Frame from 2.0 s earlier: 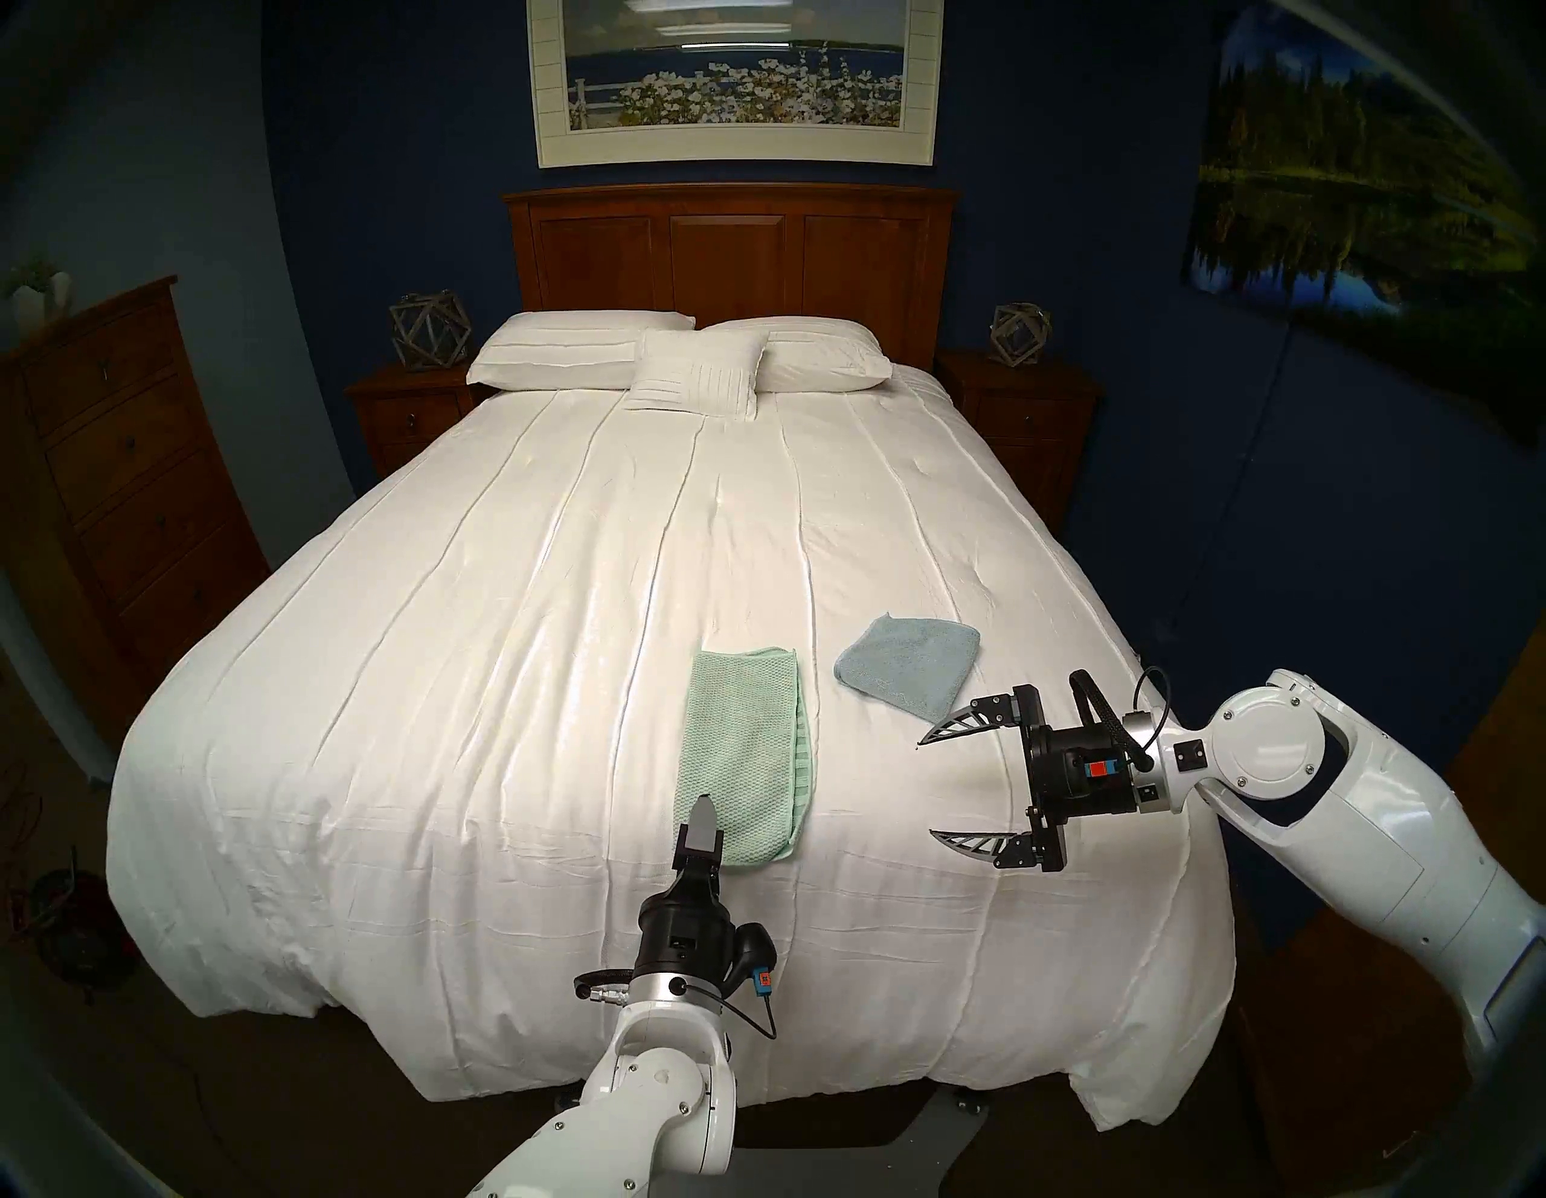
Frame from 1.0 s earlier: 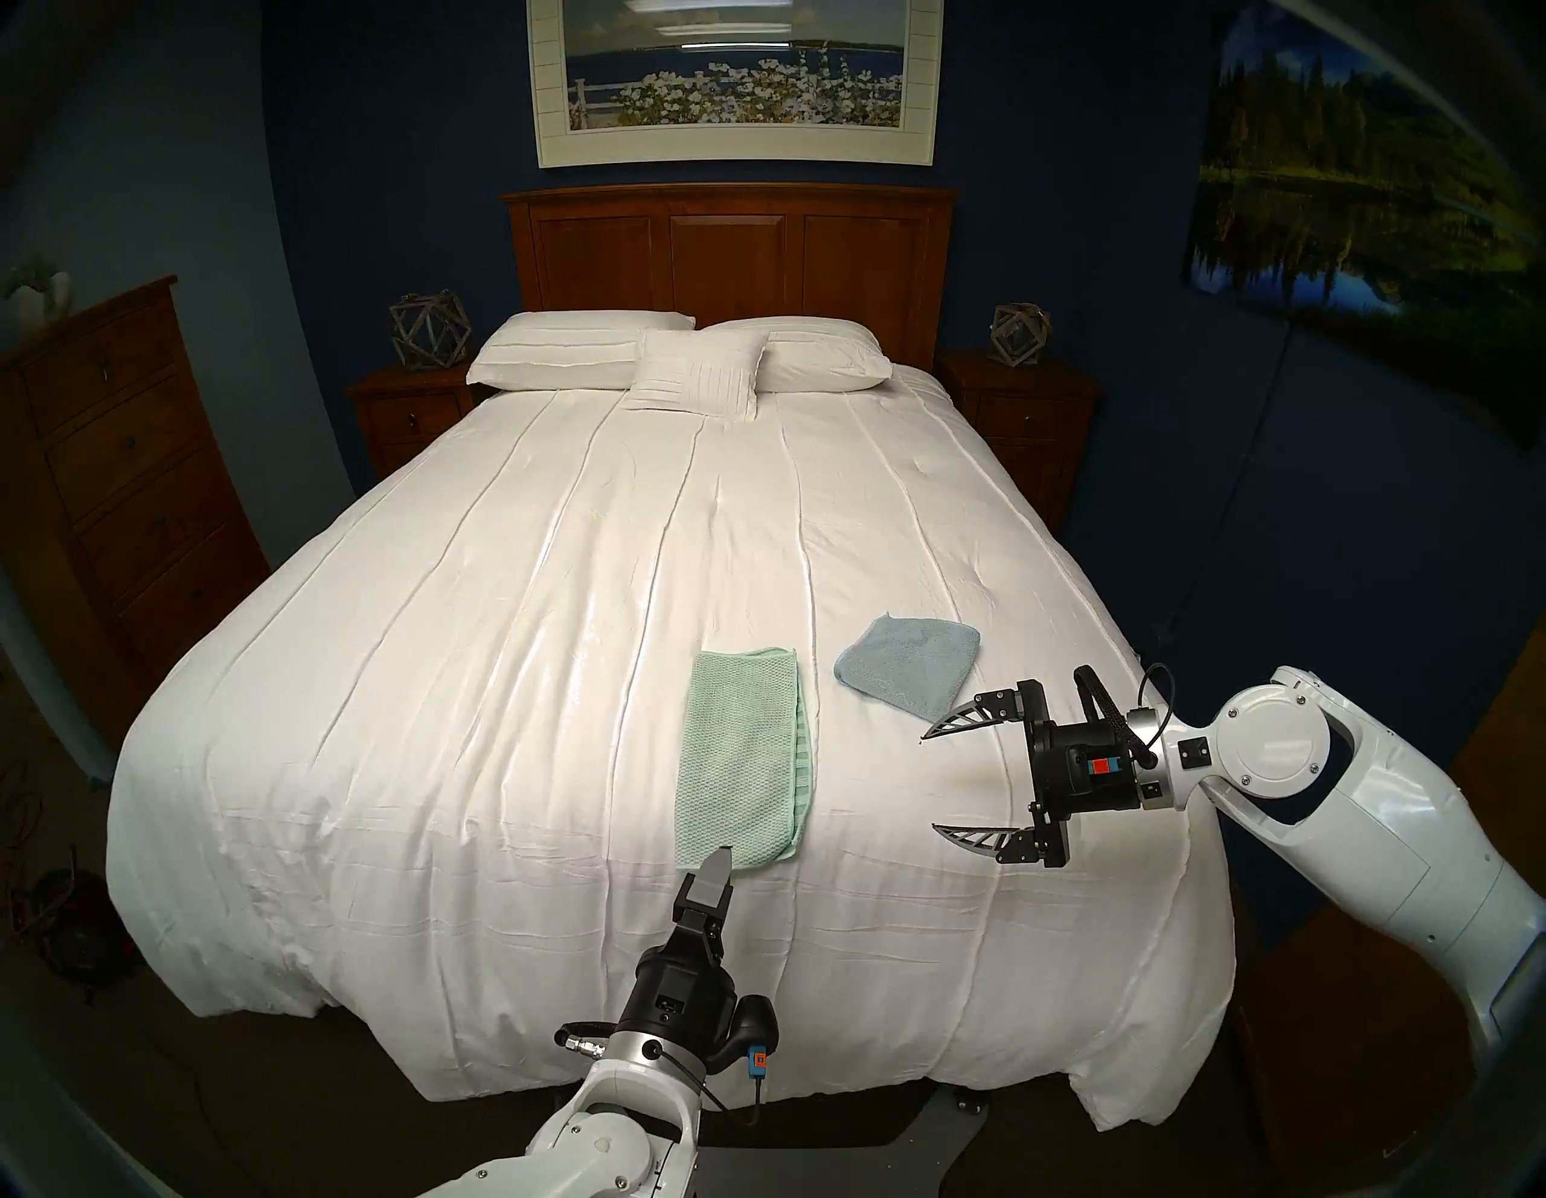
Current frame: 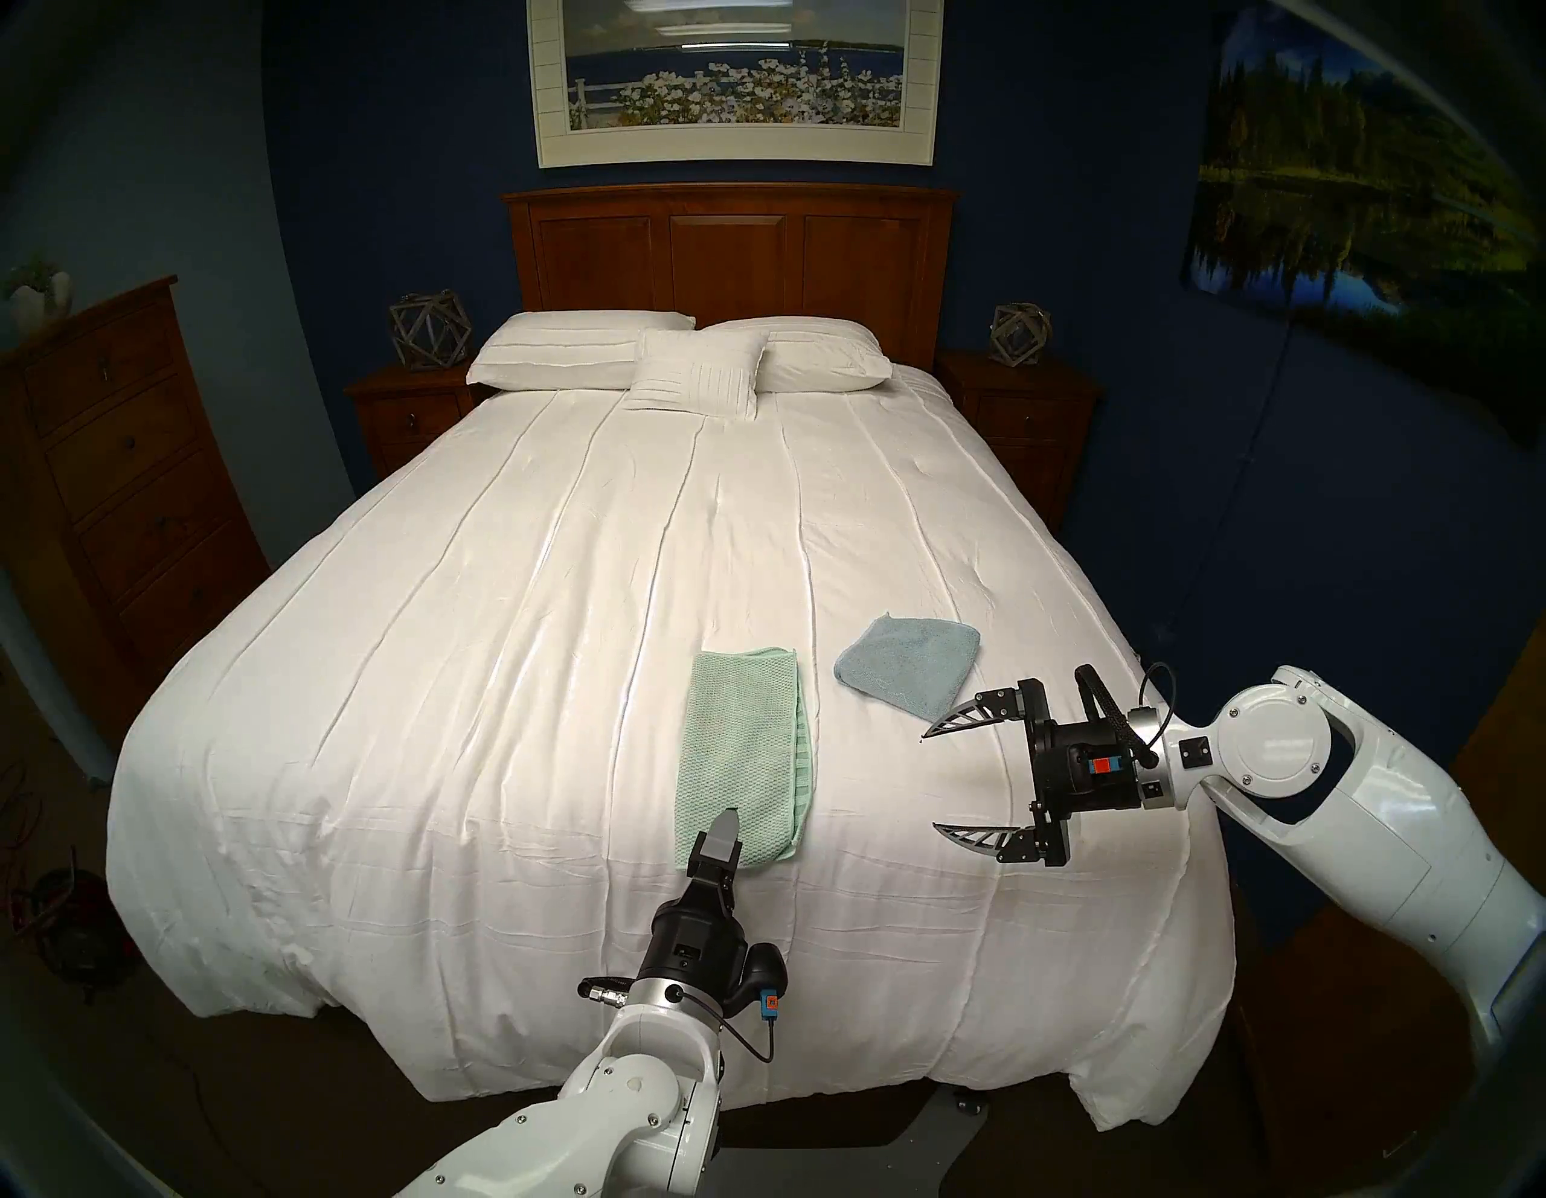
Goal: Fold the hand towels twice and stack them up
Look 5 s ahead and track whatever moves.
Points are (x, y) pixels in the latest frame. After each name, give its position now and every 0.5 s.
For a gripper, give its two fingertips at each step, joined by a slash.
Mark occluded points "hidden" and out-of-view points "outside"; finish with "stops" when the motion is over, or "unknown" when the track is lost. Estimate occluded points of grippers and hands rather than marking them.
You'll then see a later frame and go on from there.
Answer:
robot's left gripper: (734, 812)/(726, 862) (751, 834)/(743, 887) (725, 818)/(718, 871) (719, 826)/(716, 853) (725, 836)/(724, 842) (731, 844)/(722, 898) (726, 818)/(718, 870) (726, 797)/(718, 849) (729, 818)/(723, 857) (721, 809)/(714, 857) (715, 797)/(709, 849)

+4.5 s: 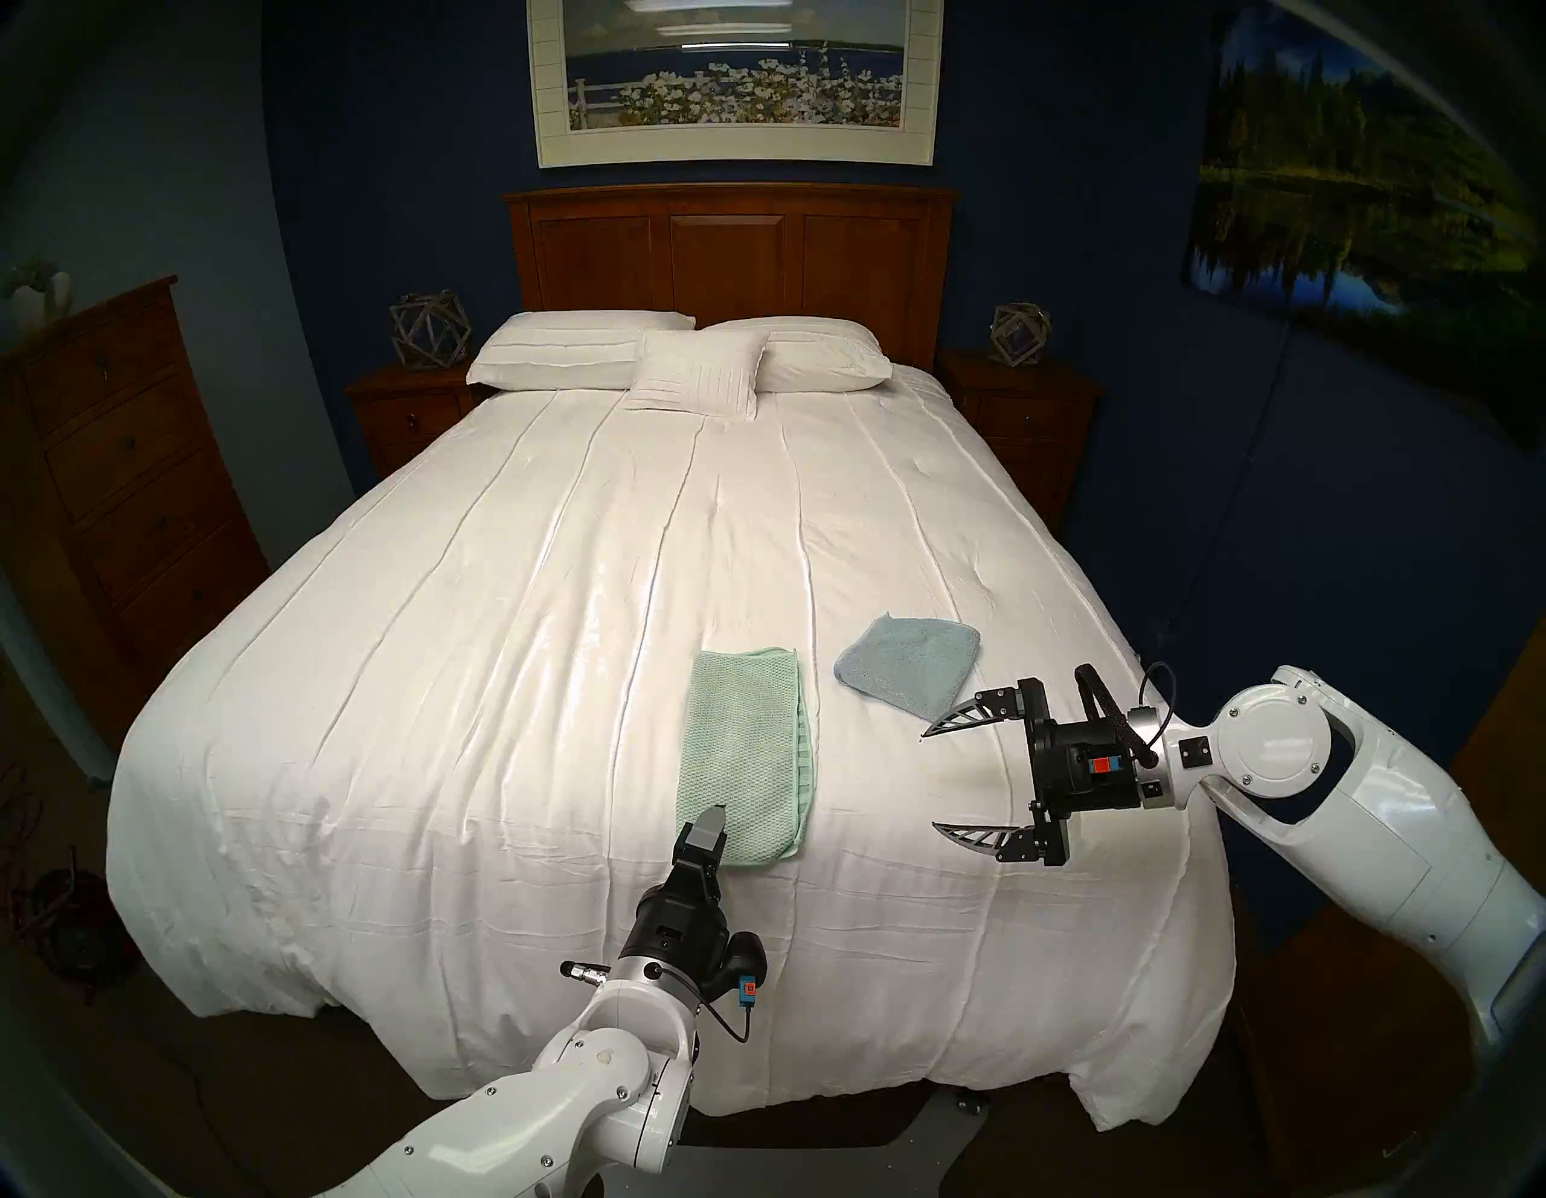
light green hand towel: (744, 758) (745, 755) (746, 752) (750, 738) (755, 734) (752, 711) (752, 698) (753, 688) stops
robot's left gripper: (721, 809)/(714, 857) (715, 797)/(709, 849) (717, 806)/(713, 835) (731, 774)/(731, 777) (742, 785)/(741, 788) (741, 700)/(740, 703) (738, 659)/(737, 662) (744, 647)/(744, 650) (758, 625)/(752, 642) (751, 559)/(738, 611) (729, 601)/(722, 654)

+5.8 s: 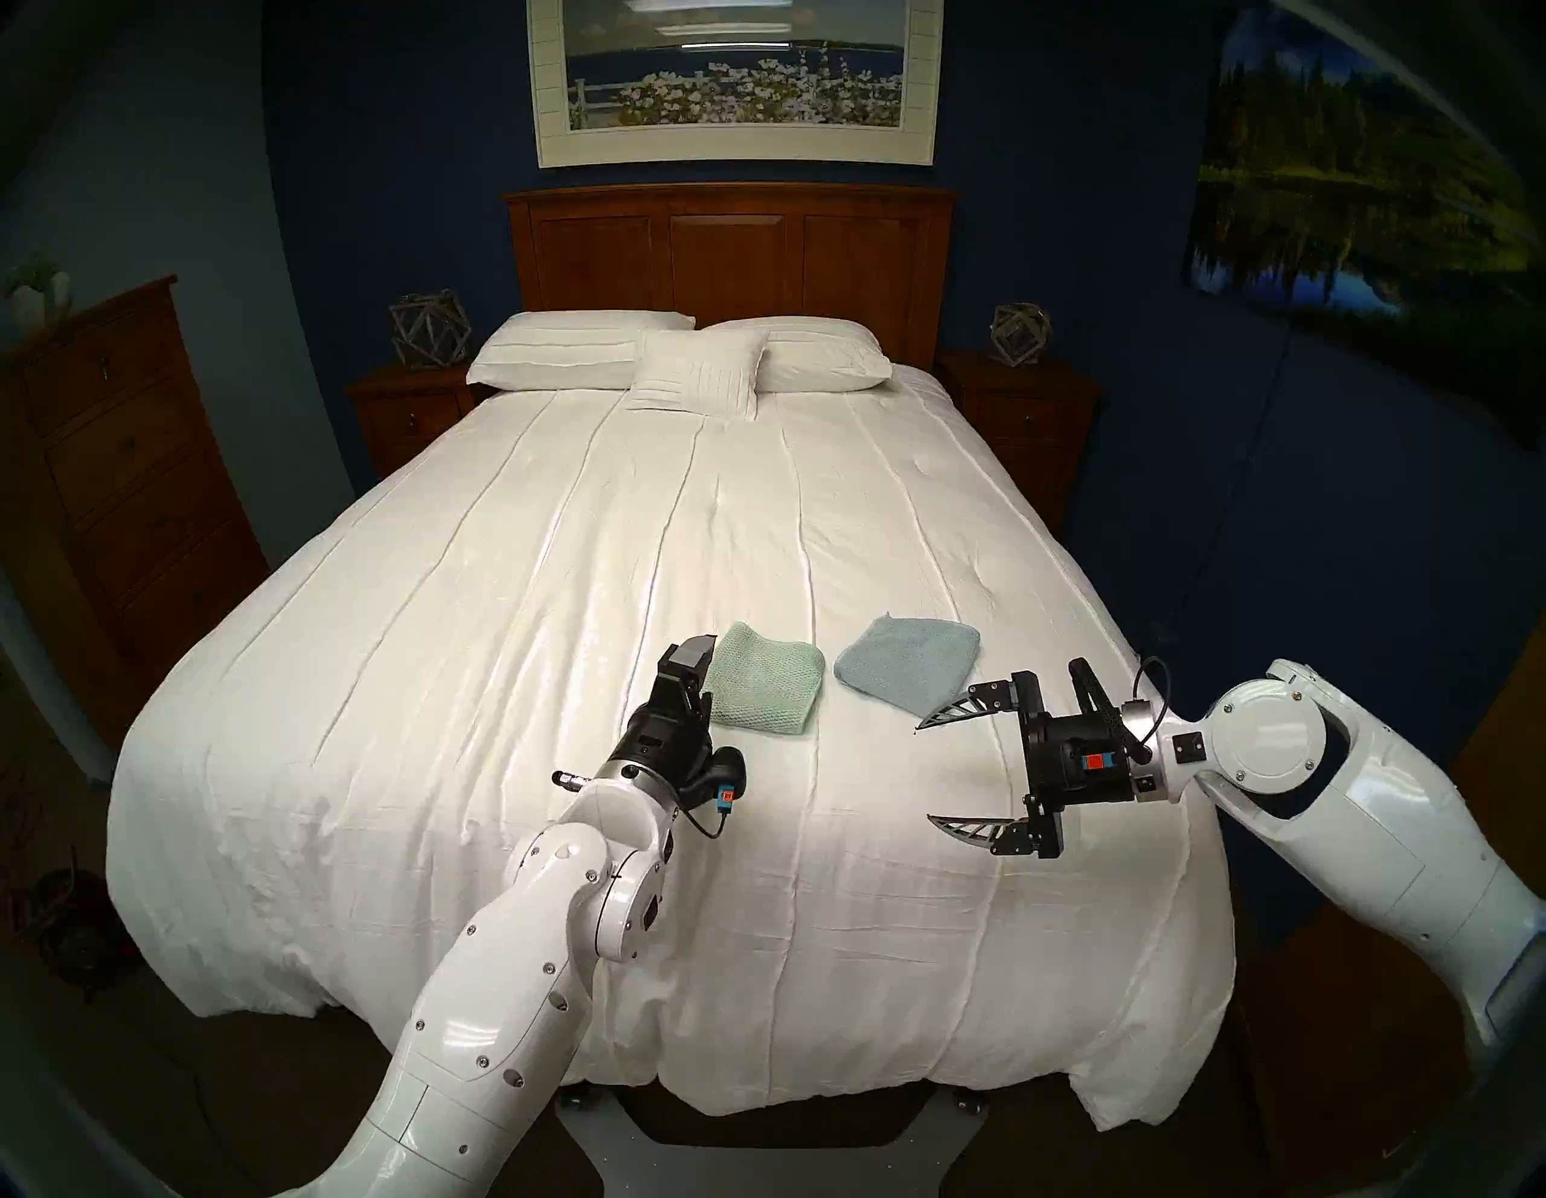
light green hand towel: (754, 684) (754, 684) (754, 684) (754, 684) (754, 684) (754, 684) (753, 683) (749, 676) (744, 669) (758, 611) (836, 621)
robot's left gripper: (715, 641)/(714, 695) (731, 696)/(729, 754) (713, 732)/(712, 792) (687, 765)/(689, 828) (667, 785)/(671, 851) (652, 792)/(658, 861) (641, 799)/(648, 869) (634, 803)/(643, 874) stops
robot's right gripper: (916, 729)/(928, 817) (882, 709)/(894, 796) (842, 687)/(855, 769) (813, 675)/(828, 748) (793, 663)/(810, 730) (778, 662)/(799, 723) (761, 658)/(787, 715) (764, 682)/(765, 686) (762, 668)/(764, 671) (777, 595)/(779, 599) (852, 602)/(853, 604)

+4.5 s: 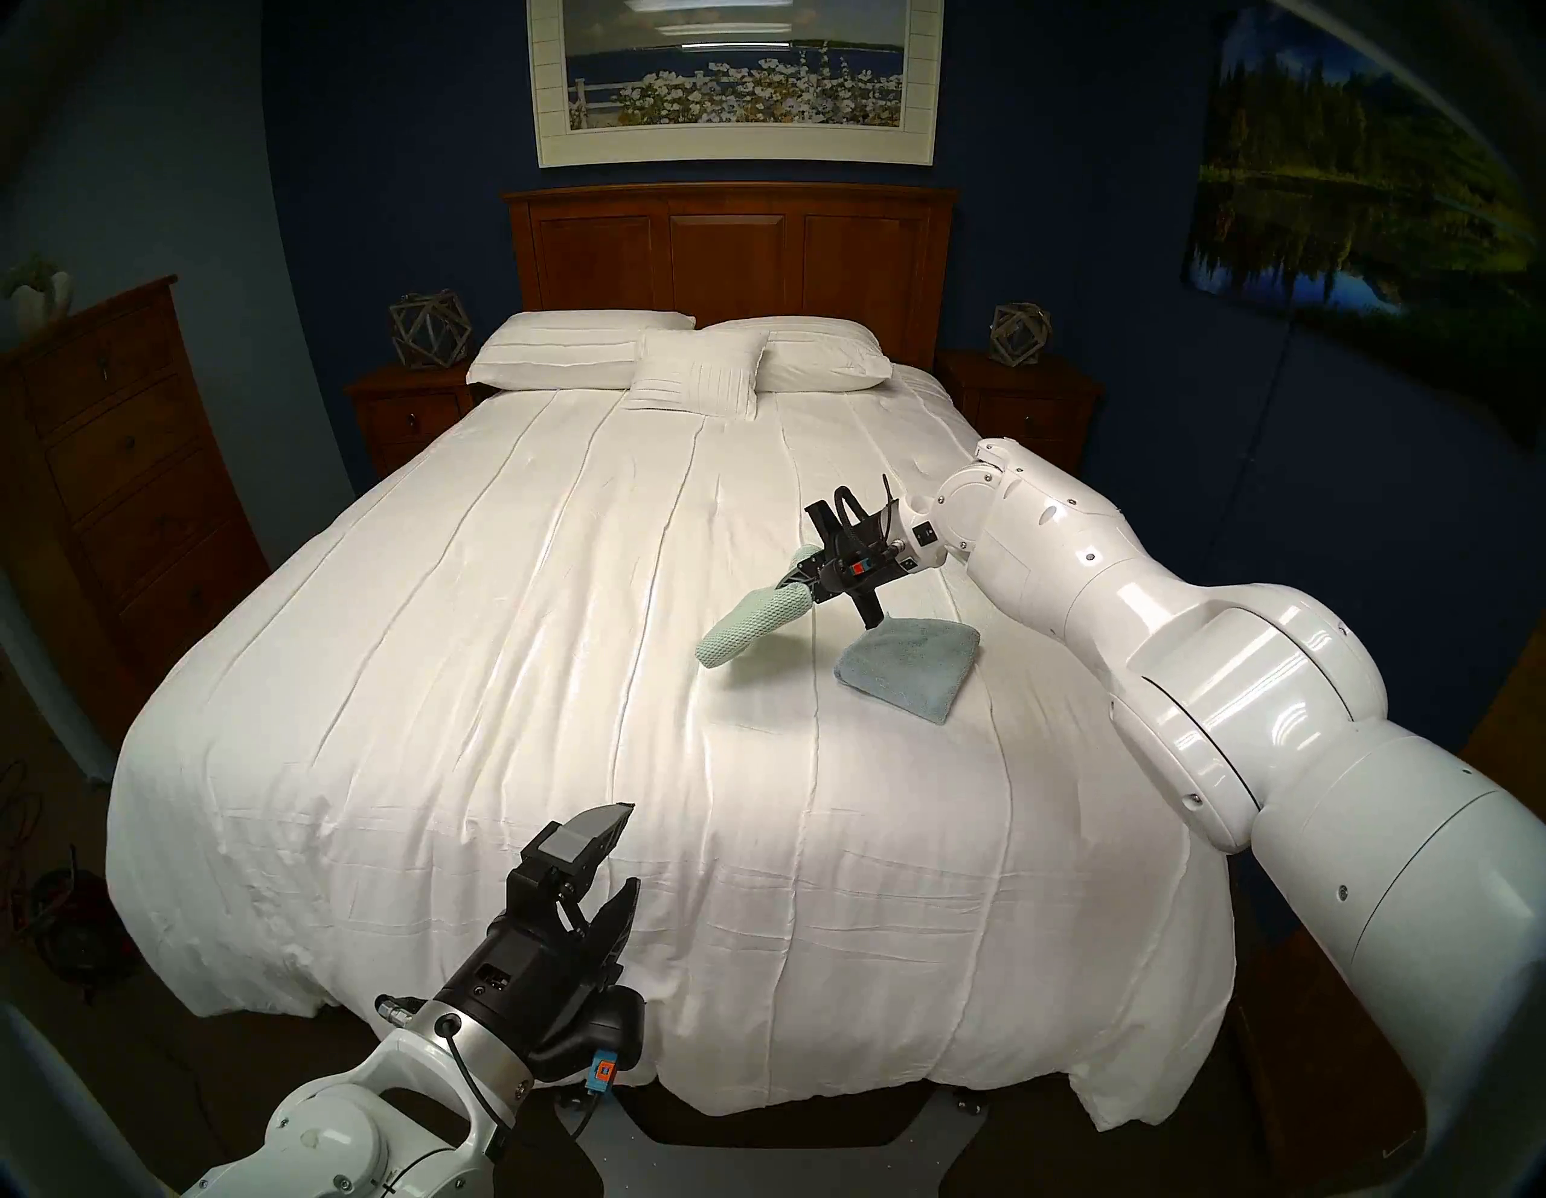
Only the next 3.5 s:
light green hand towel: (758, 611) (836, 621) (859, 620) (881, 649) (908, 661) (912, 675) stops
robot's right gripper: (777, 595)/(779, 599) (852, 602)/(853, 604) (872, 599)/(873, 601) (897, 641)/(898, 643) (938, 661)/(939, 663) (932, 671)/(950, 708) (968, 645)/(996, 706) (918, 595)/(933, 669)

